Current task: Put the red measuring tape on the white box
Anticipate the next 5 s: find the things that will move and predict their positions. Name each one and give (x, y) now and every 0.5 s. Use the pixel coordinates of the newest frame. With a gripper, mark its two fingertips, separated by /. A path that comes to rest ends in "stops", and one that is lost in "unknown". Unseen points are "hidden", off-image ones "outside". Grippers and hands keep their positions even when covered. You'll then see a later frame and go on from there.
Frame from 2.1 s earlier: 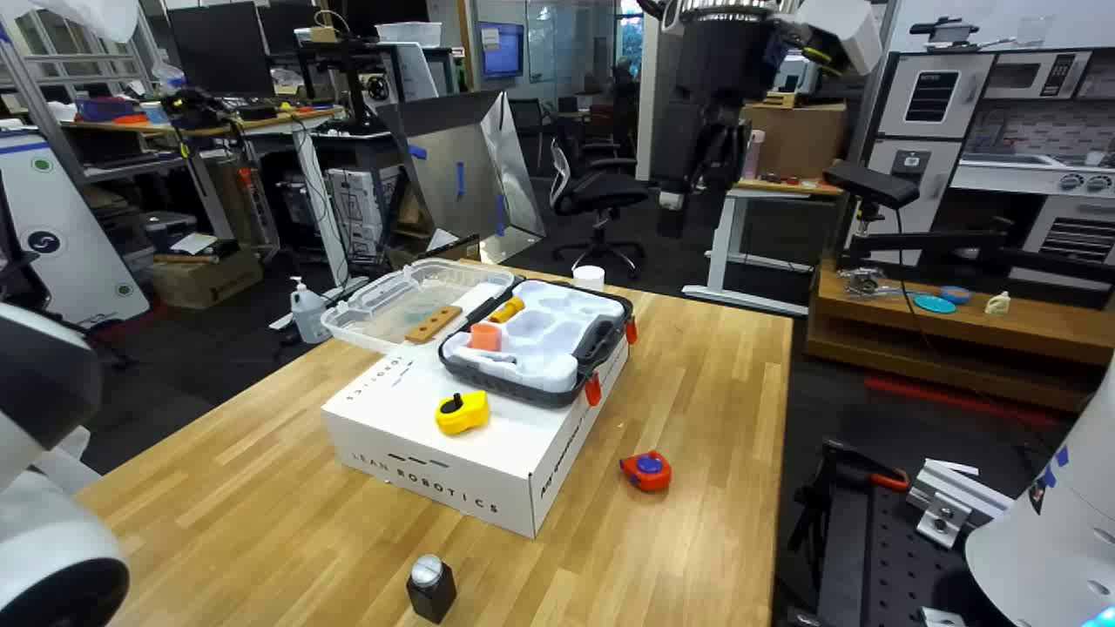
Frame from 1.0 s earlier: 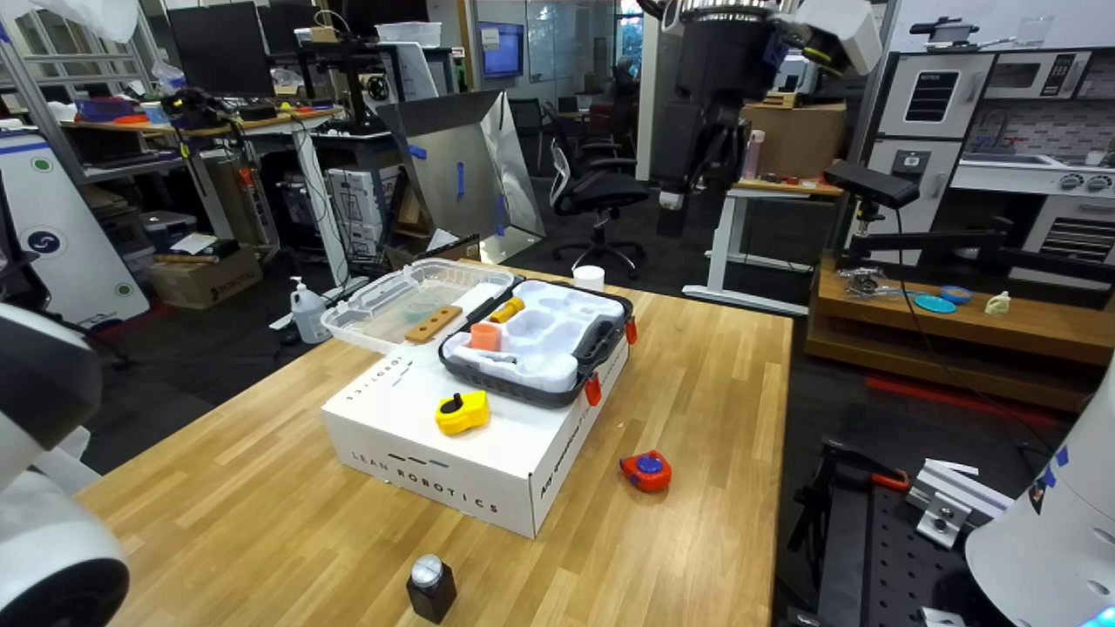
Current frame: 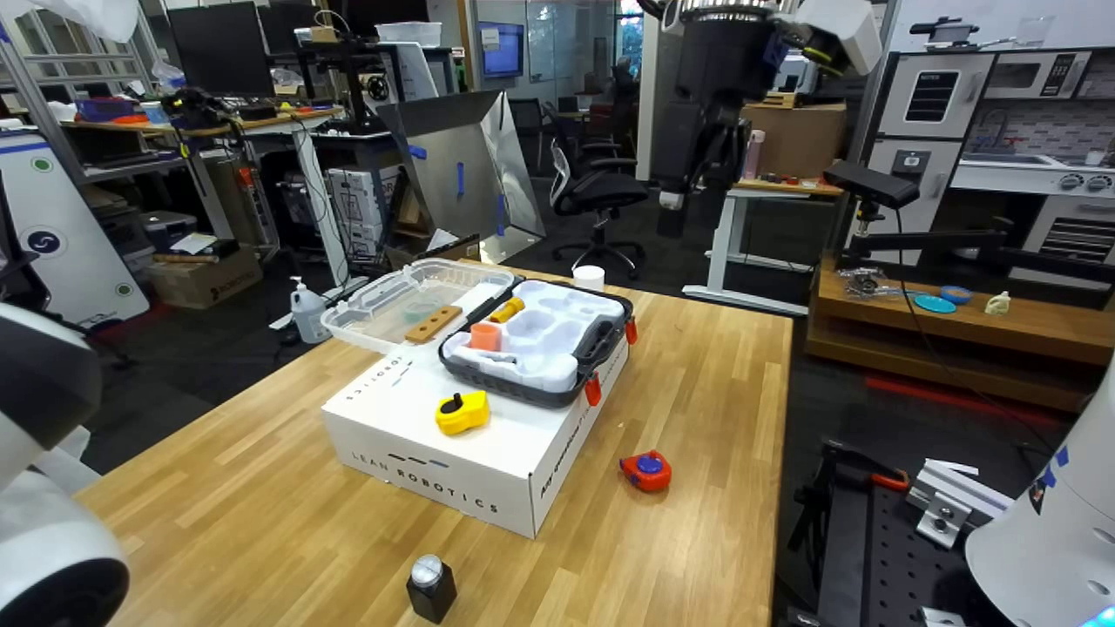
gripper: (703, 226)/(670, 235) (687, 240)/(656, 257) (670, 242)/(639, 260) (677, 258)/(647, 281) (676, 313)/(645, 341) (676, 316)/(645, 345) (685, 336)/(655, 366) (701, 386)/(671, 417) (699, 393)/(668, 424) (695, 396)/(664, 427) (677, 418)/(648, 452)

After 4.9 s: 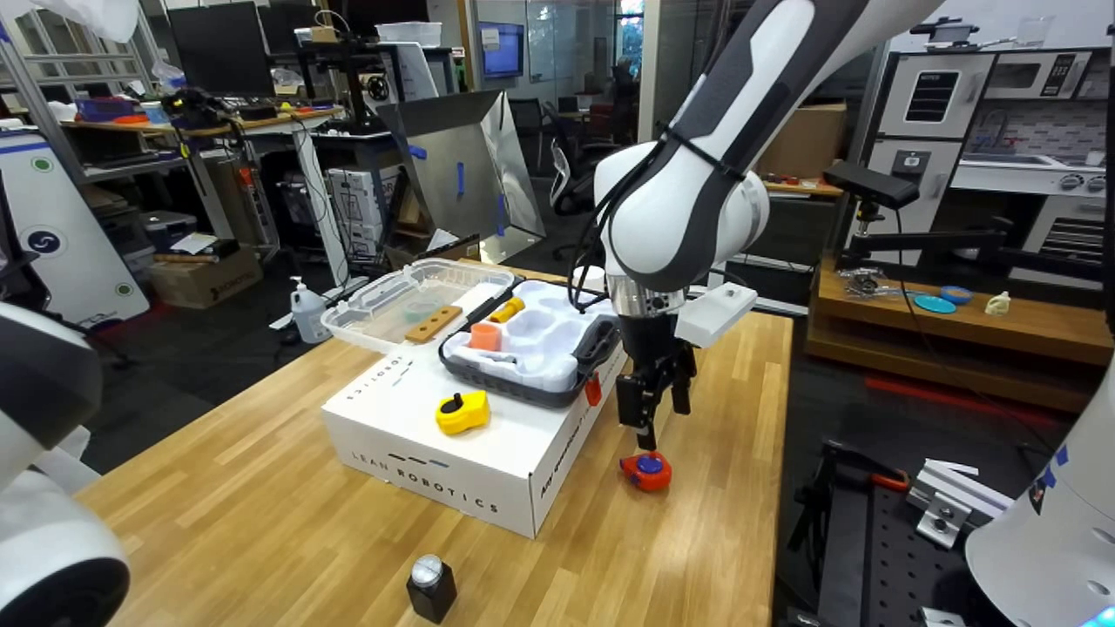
red measuring tape: (646, 470) (646, 470) (646, 470) (646, 470) (646, 470) (653, 470) (671, 468) (681, 457) (655, 407) (618, 401) (612, 410)
gripper: (681, 411)/(651, 444) (675, 431)/(647, 466) (675, 431)/(646, 466) (668, 433)/(640, 470) (669, 448)/(642, 486) (666, 459)/(646, 487) (662, 457)/(643, 482) (712, 450)/(699, 481) (669, 387)/(661, 422) (629, 379)/(629, 419) (619, 390)/(629, 431)

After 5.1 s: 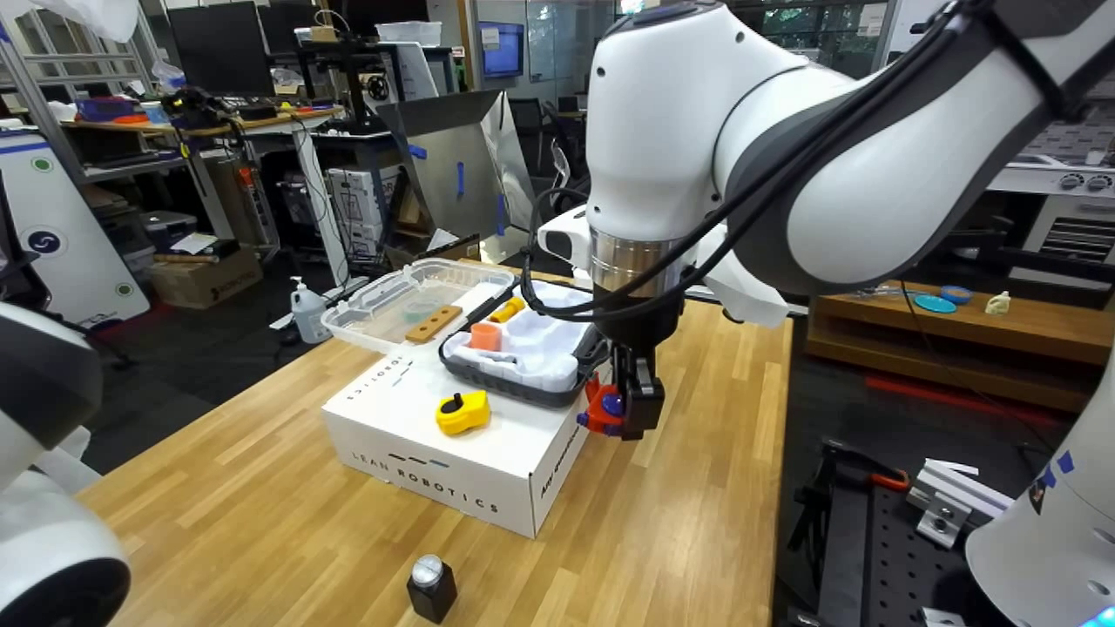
red measuring tape: (611, 411) (610, 412) (587, 425) (577, 425) (551, 410) (526, 407) (514, 418) (514, 421) (523, 435) stops
gripper: (619, 390)/(629, 431) (619, 391)/(629, 432) (586, 403)/(609, 440) (572, 403)/(595, 437) (561, 391)/(583, 424) (522, 392)/(543, 422) (514, 398)/(535, 426) (513, 399)/(535, 427) (523, 415)/(545, 443) (517, 405)/(547, 447) (524, 396)/(556, 442)

